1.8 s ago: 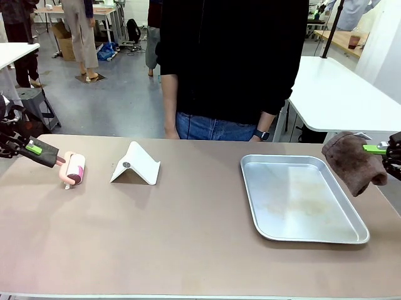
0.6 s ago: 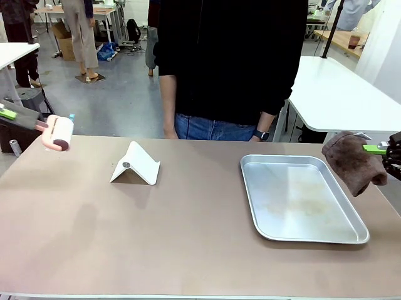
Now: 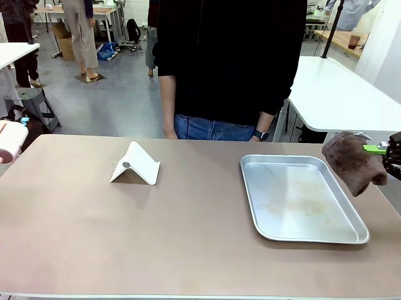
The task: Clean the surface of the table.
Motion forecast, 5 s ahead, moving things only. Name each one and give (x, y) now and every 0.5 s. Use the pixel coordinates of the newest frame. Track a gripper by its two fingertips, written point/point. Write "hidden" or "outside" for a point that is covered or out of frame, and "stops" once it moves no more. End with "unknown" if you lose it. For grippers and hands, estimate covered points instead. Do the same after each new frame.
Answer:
pink lint roller with black handle: (0, 139) hidden (1, 129) (1, 130) (1, 130) (2, 130) (2, 130) (9, 128) (39, 120) (78, 113) (105, 135)
brown cloth: (353, 162) (353, 162) (353, 162) (353, 162) (353, 162) (349, 160) (345, 159) (327, 148) (282, 131) (231, 134) (206, 155)
robot's left gripper: outside outside outside outside outside outside outside outside outside (53, 100)/(52, 108) (83, 127)/(80, 133)
robot's right gripper: (362, 155)/(363, 150) (362, 155)/(363, 150) (362, 155)/(363, 150) (362, 155)/(363, 150) (362, 155)/(363, 150) (362, 155)/(363, 150) (359, 155)/(361, 151) (337, 142)/(337, 138) (289, 121)/(287, 117) (231, 127)/(229, 123) (206, 152)/(204, 149)

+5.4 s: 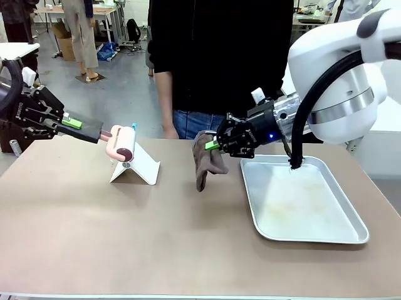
pink lint roller with black handle: (105, 137) (124, 143) (137, 148) (142, 152) (142, 155) stops
brown cloth: (207, 158) (199, 166) (197, 174) (201, 180) (204, 185) (204, 186) (204, 186) (204, 184) (208, 185) (214, 189) (219, 190)
robot's left gripper: (81, 127)/(79, 134) (91, 130)/(88, 136) (125, 138)/(121, 142) (134, 140)/(130, 143) (134, 143)/(129, 146) (134, 144)/(129, 146) (134, 144)/(129, 146) (134, 144)/(129, 147) (133, 144)/(128, 148) (134, 143)/(125, 149) (136, 144)/(122, 153)
robot's right gripper: (209, 152)/(206, 149) (205, 156)/(202, 153) (194, 169)/(192, 167) (199, 175)/(196, 172) (202, 178)/(200, 176) (202, 179)/(200, 177) (202, 179)/(200, 176) (205, 177)/(202, 175) (208, 179)/(204, 176) (224, 186)/(210, 179) (229, 183)/(212, 175)

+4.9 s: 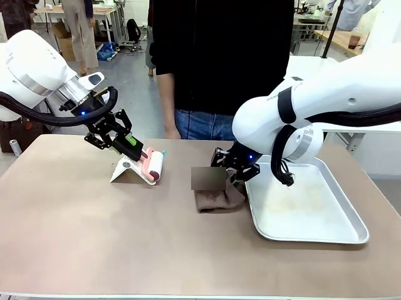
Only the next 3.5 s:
robot's left gripper: (135, 145)/(124, 153) (133, 132)/(112, 148) (100, 114)/(80, 134) (24, 114)/(15, 145) outside outside stops
robot's right gripper: (227, 184)/(212, 178) (240, 176)/(215, 164) (259, 160)/(236, 142) (284, 157)/(276, 127) (333, 161)/(339, 125) (336, 162)/(343, 126) stops

